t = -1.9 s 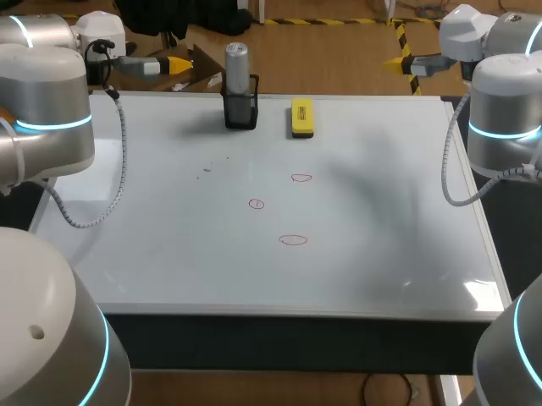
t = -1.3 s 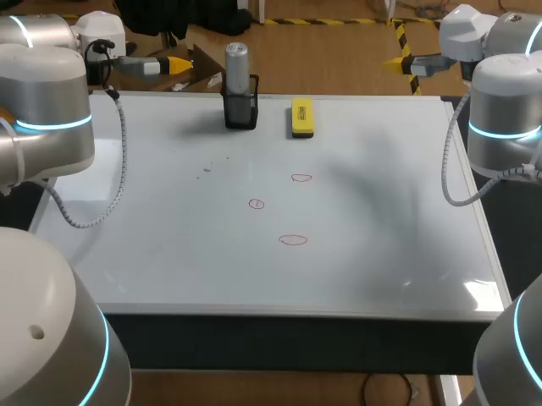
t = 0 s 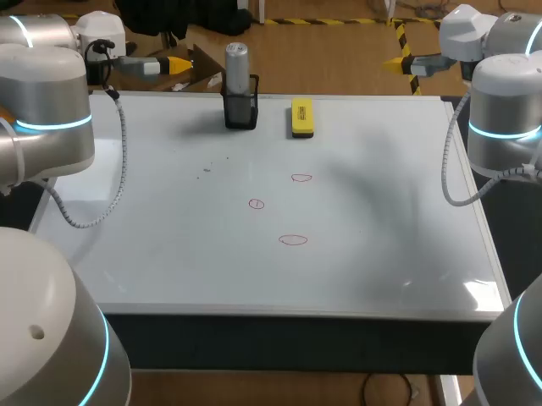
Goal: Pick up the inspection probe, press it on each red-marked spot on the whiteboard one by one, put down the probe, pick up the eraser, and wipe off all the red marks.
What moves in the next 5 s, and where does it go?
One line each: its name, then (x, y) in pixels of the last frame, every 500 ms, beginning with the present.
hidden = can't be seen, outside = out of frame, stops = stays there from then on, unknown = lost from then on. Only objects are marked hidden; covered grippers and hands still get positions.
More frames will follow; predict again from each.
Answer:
silver cylindrical probe: (238, 84) (238, 84) (238, 84) (238, 84) (238, 84) (238, 84) (238, 82) (238, 80) (239, 77) (241, 62) (238, 52)
robot's left gripper: (160, 54) (169, 55) (189, 52) (207, 57) (230, 63) (243, 67) (245, 68) (245, 69) (244, 61) (247, 48) (245, 34)

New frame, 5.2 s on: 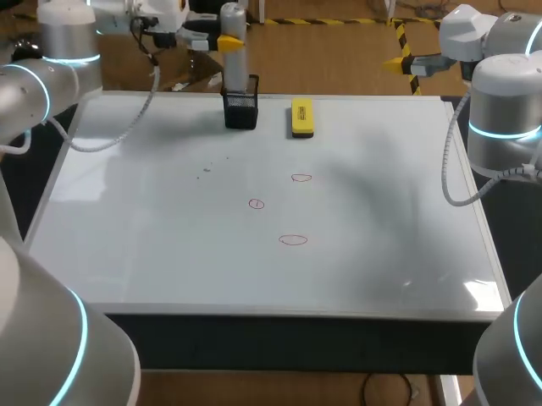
silver cylindrical probe: (235, 48) (212, 48) (183, 68) (162, 84) (153, 92) (155, 96) (155, 96) (155, 96) stops
robot's left gripper: (240, 32) (216, 33) (187, 53) (163, 70) (156, 76) (159, 78) stops
robot's right gripper: (411, 46) (411, 46) (411, 46) (411, 46) (411, 46) (411, 46) (408, 45) (370, 44) (338, 51) (331, 75) (322, 85)

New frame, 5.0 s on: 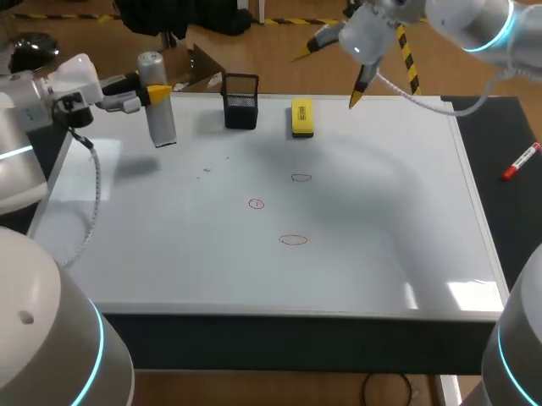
yellow whiteboard eraser: (302, 118) (302, 118) (302, 118) (302, 118) (302, 118) (302, 118) (305, 114) (310, 108) (314, 102) (338, 94) (366, 92)
robot's right gripper: (322, 85) (314, 89) (312, 89) (306, 107) (309, 114) (310, 115) (309, 117) (310, 116) (316, 101) (341, 93) (371, 91)

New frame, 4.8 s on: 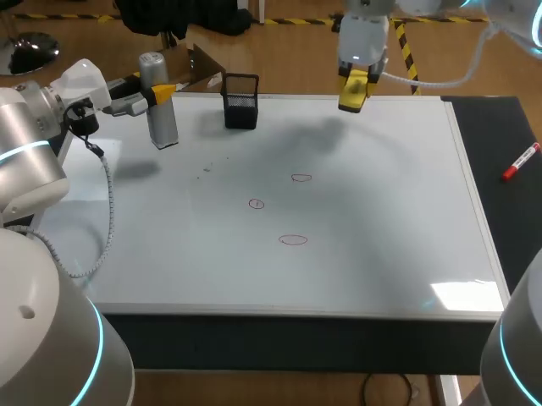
silver cylindrical probe: (158, 101) (158, 101) (158, 101) (158, 101) (158, 101) (169, 104) (200, 118) (230, 138) (247, 154) (251, 162) (252, 167)
yellow whiteboard eraser: (355, 90) (382, 96) (407, 106) (418, 113) stops
robot's left gripper: (159, 81) (159, 81) (159, 81) (159, 81) (159, 81) (165, 80) (203, 100) (236, 119) (254, 138) (257, 148) (257, 153)
robot's right gripper: (359, 89) (389, 96) (414, 107) (424, 113) stops

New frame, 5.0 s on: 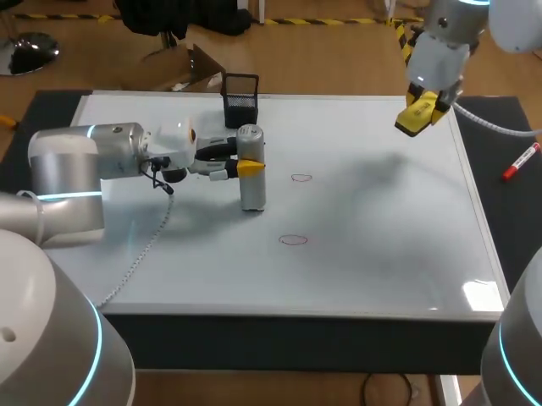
silver cylindrical probe: (252, 167) (252, 168) (252, 161) (222, 130) (193, 103) (169, 92) (163, 92) stops
yellow whiteboard eraser: (418, 113) (418, 113) (418, 113) (418, 113) (418, 113) (418, 113) (417, 114) (408, 117) (373, 124) (310, 150) (262, 174)
robot's left gripper: (257, 153) (258, 153) (257, 145) (231, 113) (194, 85) (167, 73) stops
robot's right gripper: (424, 113) (424, 113) (424, 113) (424, 113) (424, 113) (424, 113) (424, 113) (423, 114) (377, 123) (312, 147) (263, 170)

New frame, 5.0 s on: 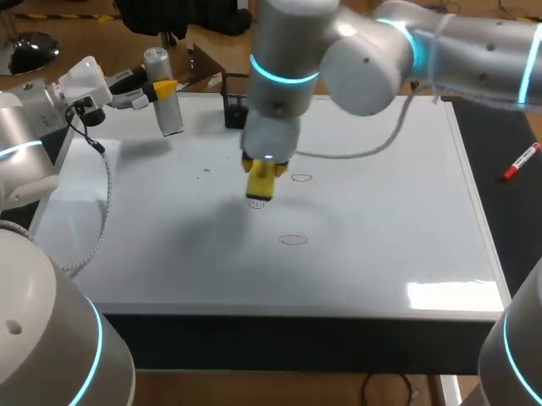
yellow whiteboard eraser: (262, 174) (234, 196) (231, 206) (239, 212) (248, 210) (262, 193) (275, 175) (297, 158) (355, 141) (389, 137) (408, 136)
robot's right gripper: (263, 170) (234, 195) (233, 202) (240, 212) (251, 212) (269, 211) (269, 177) (298, 153) (361, 137) (399, 136) (413, 134)

